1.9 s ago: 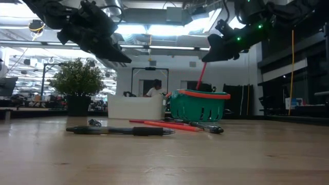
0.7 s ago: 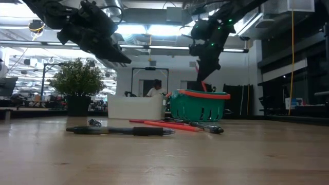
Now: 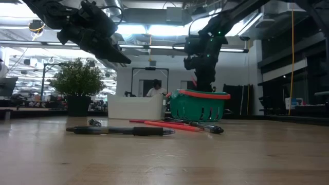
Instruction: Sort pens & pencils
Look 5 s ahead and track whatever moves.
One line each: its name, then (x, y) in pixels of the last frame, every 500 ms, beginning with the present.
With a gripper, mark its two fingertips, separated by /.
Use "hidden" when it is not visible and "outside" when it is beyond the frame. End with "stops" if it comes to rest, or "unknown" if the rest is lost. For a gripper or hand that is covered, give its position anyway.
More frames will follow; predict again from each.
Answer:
robot's left gripper: (130, 62)/(127, 61) (130, 62)/(127, 61) (129, 64)/(126, 62) (130, 63)/(127, 61) (132, 62)/(129, 61) (134, 52)/(131, 50) (123, 52)/(120, 50) (119, 57)/(116, 55) (117, 59)/(114, 58) stops
robot's right gripper: (197, 94)/(198, 95) (195, 96)/(195, 97) (194, 97)/(195, 97) (192, 94)/(193, 95) (190, 71)/(190, 72) (198, 63)/(198, 64) (197, 67)/(197, 69) (179, 79)/(180, 81) (165, 79)/(166, 81) (163, 95)/(165, 97) (163, 106)/(168, 109)

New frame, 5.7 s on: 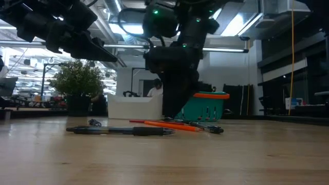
orange pencil: (173, 126) (173, 126) (173, 126) (172, 125) (171, 125) (171, 125) (175, 120) (177, 107) (178, 88) (178, 86) (196, 115)
black pen: (205, 127) (205, 127) (205, 127) (211, 126) (218, 125) stops
robot's left gripper: (116, 60)/(113, 60) (116, 62)/(112, 61) (116, 62)/(112, 61) (116, 62)/(112, 61) (116, 62)/(112, 61) (116, 62)/(112, 61) (115, 64)/(111, 63) (114, 66)/(110, 65) stops
robot's right gripper: (165, 115)/(171, 118) (163, 124)/(169, 125) (165, 133)/(171, 132) (171, 134)/(172, 134) (172, 134)/(173, 134) (172, 134)/(173, 134) (173, 121)/(174, 121) (174, 109)/(175, 109) (177, 89)/(177, 89) (177, 85)/(177, 85) (185, 85)/(186, 85)

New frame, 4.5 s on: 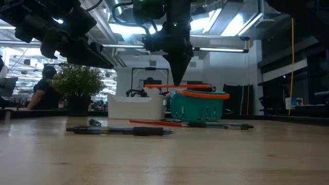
orange pencil: (178, 86) (196, 115) (200, 120) stops
robot's left gripper: (113, 68)/(109, 67) (112, 68)/(108, 67) (111, 71)/(107, 70) stops
robot's right gripper: (177, 85)/(177, 85) (185, 85)/(186, 85) (200, 97)/(200, 96) (210, 106)/(211, 104) (207, 99)/(207, 99) (204, 102)/(205, 102) (202, 102)/(203, 102) (199, 110)/(205, 110) (199, 115)/(205, 115) (201, 125)/(207, 124) (203, 125)/(205, 125)

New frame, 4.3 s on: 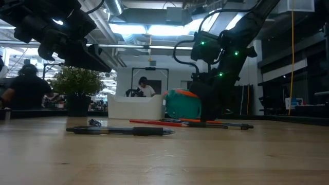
orange pencil: (200, 121) (200, 121) (199, 121) (199, 121) (215, 123) (243, 126) (246, 126) (242, 126) stops
robot's right gripper: (201, 124)/(207, 123) (202, 125)/(206, 125) (205, 126)/(205, 126) (210, 129)/(210, 129) (219, 132)/(219, 132) (250, 132)/(251, 132) (247, 127)/(248, 127) (239, 126)/(243, 125) (235, 115)/(241, 116) (224, 104)/(230, 106) (226, 110)/(229, 111)

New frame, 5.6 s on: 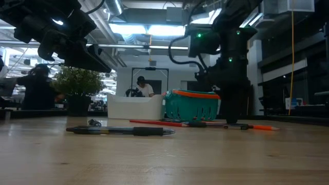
orange pencil: (242, 126) (242, 126) (242, 126) (242, 126) (242, 126) (242, 126) (229, 113) (217, 100) (208, 86) (205, 78) (195, 73)
robot's right gripper: (229, 124)/(233, 124) (230, 131)/(234, 129) (230, 131)/(233, 130) (231, 131)/(232, 131) (231, 131)/(232, 131) (229, 129)/(230, 128) (218, 120)/(219, 120) (211, 105)/(211, 105) (203, 87)/(204, 87) (202, 82)/(203, 81) (192, 73)/(193, 73)

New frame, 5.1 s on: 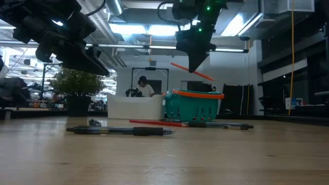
orange pencil: (193, 71) (192, 77) (190, 83) (191, 86) (193, 86) (195, 87) (196, 98) hidden hidden hidden hidden
robot's left gripper: (108, 75)/(104, 74) (106, 78)/(101, 77) (106, 77)/(102, 76) (107, 76)/(103, 75) (108, 75)/(104, 75) (111, 70)/(107, 70) (111, 70)/(107, 69) (111, 70)/(108, 69) (111, 70)/(107, 69) (111, 70)/(107, 69) (115, 64)/(112, 63)
robot's right gripper: (190, 73)/(191, 72) (193, 85)/(194, 84) (188, 87)/(189, 87) (187, 88)/(188, 88) (189, 82)/(189, 82) (192, 88)/(193, 88) (190, 95)/(190, 96) (190, 98)/(191, 98) (190, 98)/(192, 98) (192, 98)/(194, 98) (185, 59)/(187, 61)

